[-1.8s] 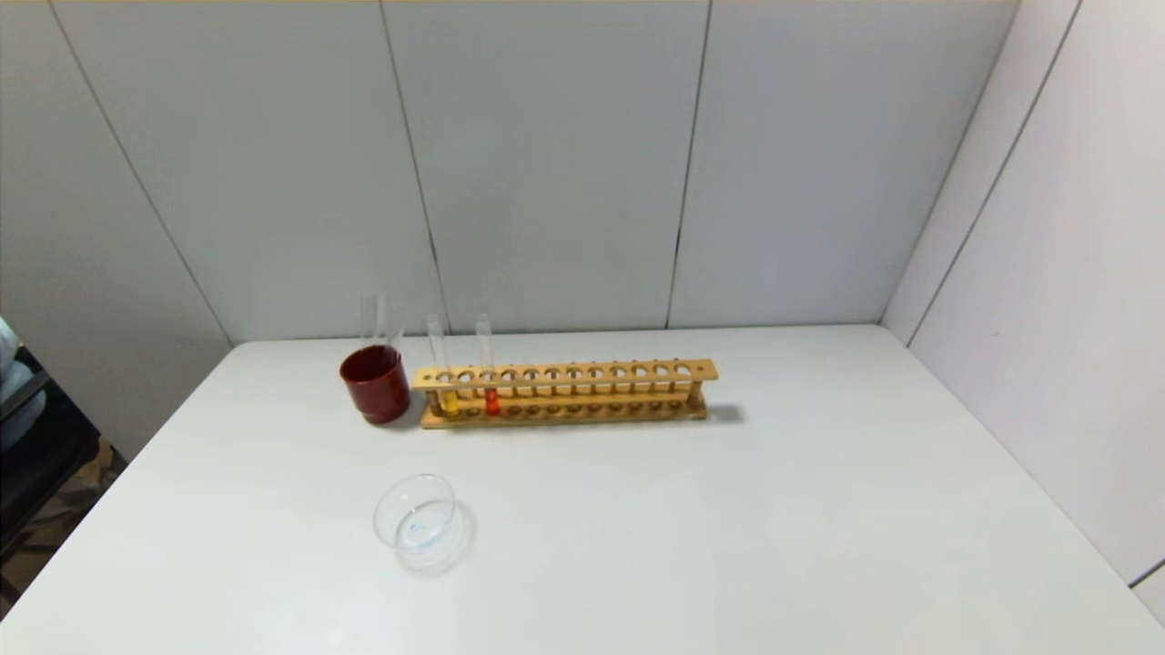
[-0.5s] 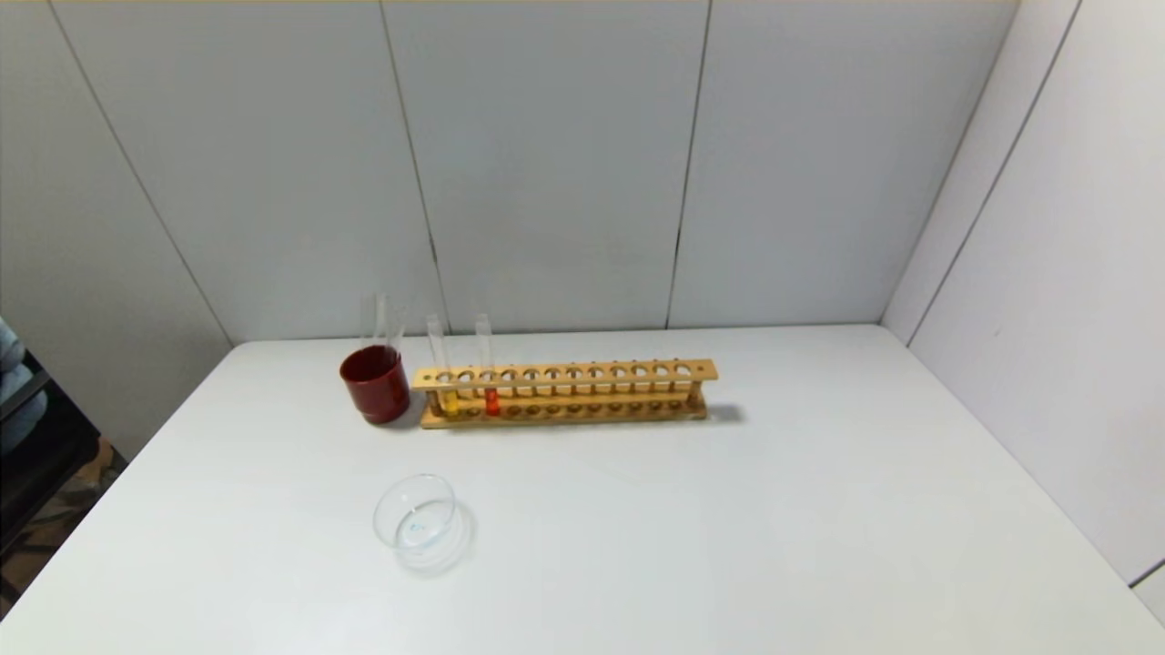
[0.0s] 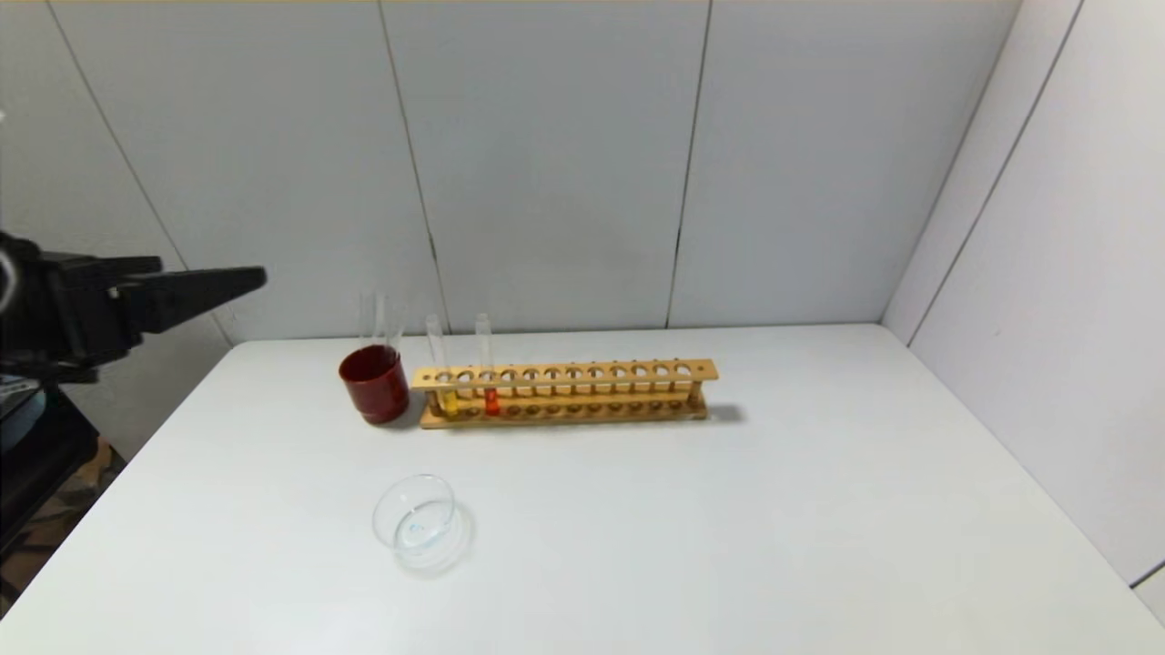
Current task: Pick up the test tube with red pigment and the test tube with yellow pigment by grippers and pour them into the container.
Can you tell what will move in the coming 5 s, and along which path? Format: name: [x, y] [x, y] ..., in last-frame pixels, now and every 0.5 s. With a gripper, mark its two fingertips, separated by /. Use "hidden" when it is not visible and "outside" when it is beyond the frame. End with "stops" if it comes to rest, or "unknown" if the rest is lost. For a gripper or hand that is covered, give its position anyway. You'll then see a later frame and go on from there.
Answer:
test tube with yellow pigment: [442, 368] [442, 368] [442, 368] [442, 368] [442, 368] [440, 361] [435, 340] [417, 284] [358, 256] [334, 306] [326, 342]
robot's left gripper: [150, 254]/[248, 260] [307, 289]/[382, 295] [366, 324]/[435, 331] [391, 339]/[455, 346] [407, 341]/[468, 347] [433, 345]/[457, 348] [442, 344]/[452, 345] [429, 265]/[439, 266] [362, 210]/[375, 214] [345, 281]/[357, 291] [350, 335]/[357, 349]

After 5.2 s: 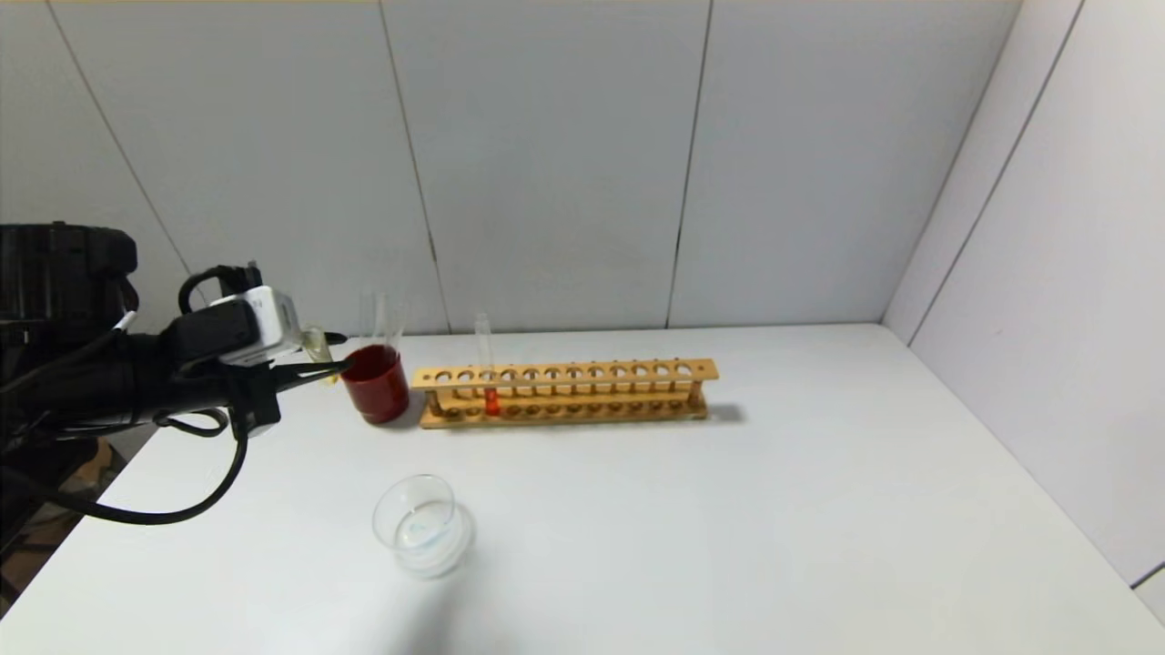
test tube with yellow pigment: [322, 357] [315, 386] [339, 396] [358, 404] [368, 407] [376, 408] [384, 409] [382, 406] [380, 402] [385, 402] [393, 402]
robot's left gripper: [340, 338]/[344, 354] [343, 366]/[344, 382] [357, 381]/[357, 396] [377, 392]/[377, 406] [384, 390]/[384, 403] [389, 401]/[389, 414] [401, 401]/[400, 412] [398, 398]/[396, 409] [399, 394]/[397, 405] [402, 396]/[399, 406] [411, 400]/[407, 410]

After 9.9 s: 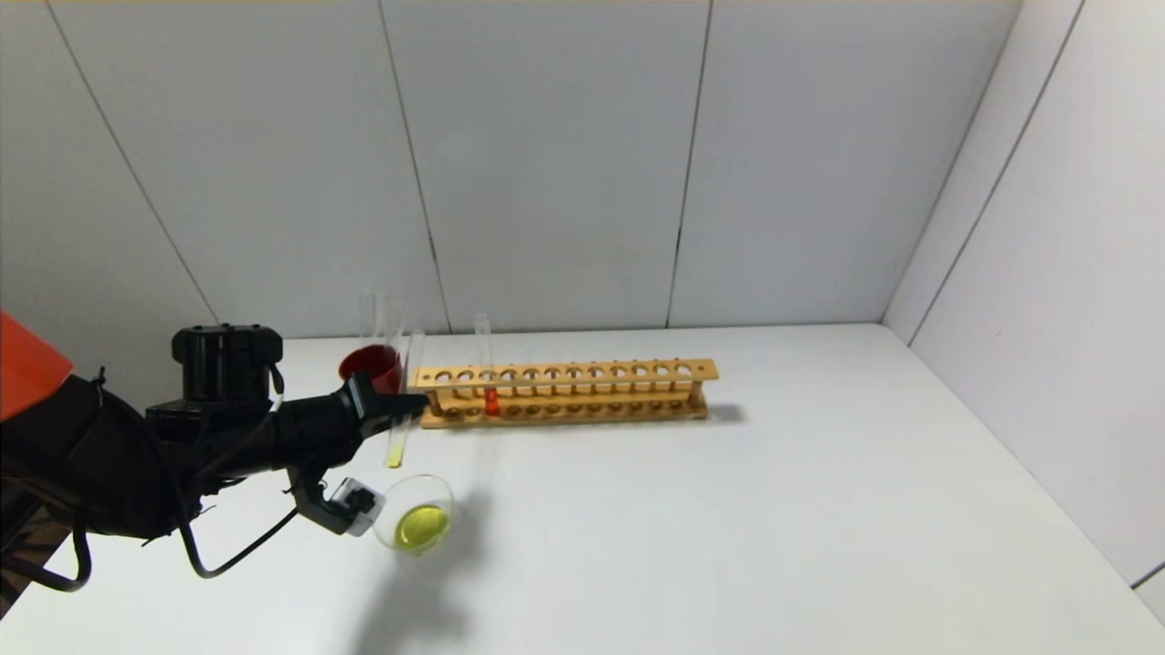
test tube with yellow pigment: [406, 400] [404, 400] [404, 399] [404, 398] [399, 390] [395, 382] [387, 369] [358, 347] [338, 339] [331, 332] [320, 313]
robot's left gripper: [424, 400]/[418, 407] [422, 403]/[416, 409] [425, 402]/[419, 408] [423, 396]/[416, 402] [423, 391]/[416, 396] [421, 391]/[415, 396] [401, 353]/[397, 363] [356, 317]/[363, 331] [320, 304]/[336, 309] [323, 299]/[338, 300] [308, 289]/[323, 288]

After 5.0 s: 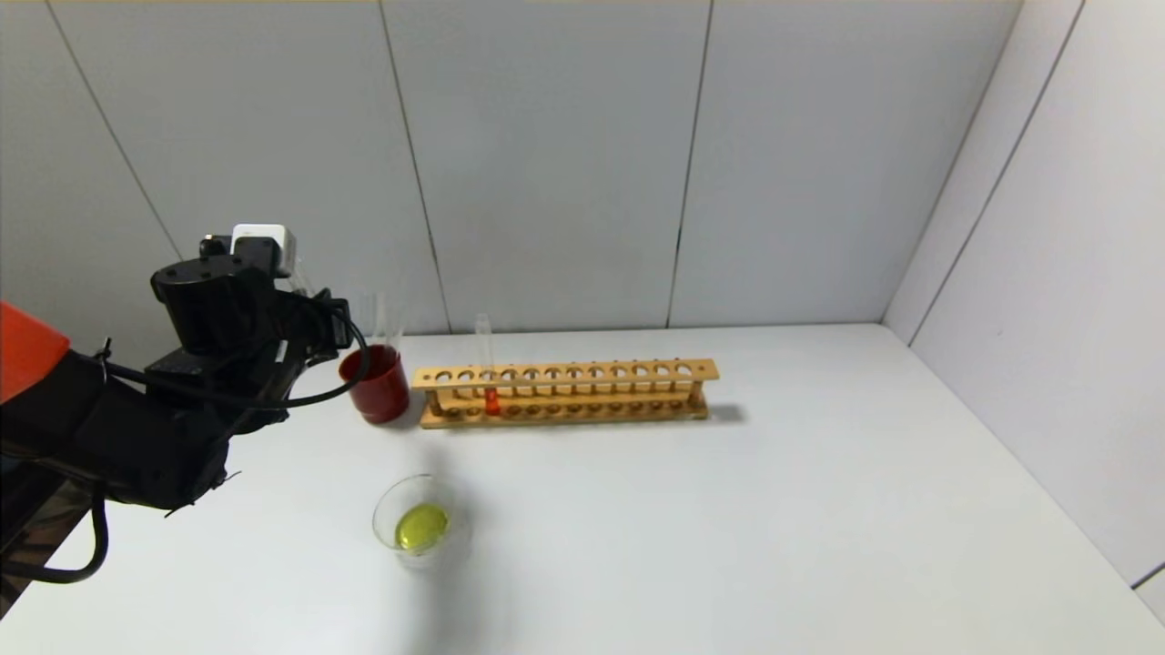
test tube with yellow pigment: [320, 313] [328, 328] [334, 337] [341, 344] [359, 357] [359, 357] [359, 357] hidden hidden [359, 357] [359, 357]
robot's left gripper: [308, 289]/[323, 288] [324, 307]/[337, 305] [329, 317]/[341, 315] [329, 322]/[341, 319] [313, 328]/[357, 319] [294, 317]/[370, 304] [337, 321]/[423, 319] [384, 355]/[469, 361] [431, 347]/[509, 352] [446, 347]/[517, 351] [460, 349]/[513, 351]

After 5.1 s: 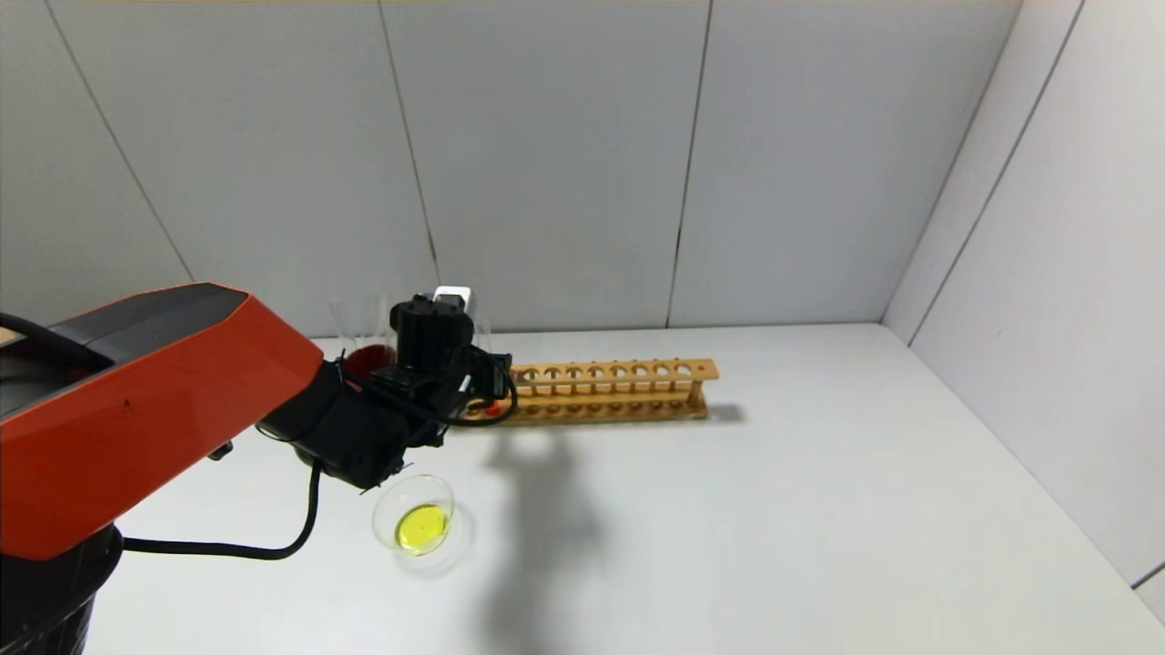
test tube with red pigment: [488, 366] [486, 364] [481, 333] [439, 266] [440, 271] [354, 338] [331, 409] [346, 423] [355, 424] [365, 419] [371, 420]
robot's left gripper: [463, 349]/[510, 351] [484, 350]/[494, 351] [478, 326]/[489, 326] [438, 239]/[451, 241] [446, 249]/[458, 256] [363, 315]/[375, 324] [342, 387]/[350, 401] [354, 421]/[355, 437] [354, 414]/[352, 428] [374, 400]/[370, 412] [383, 411]/[378, 423]

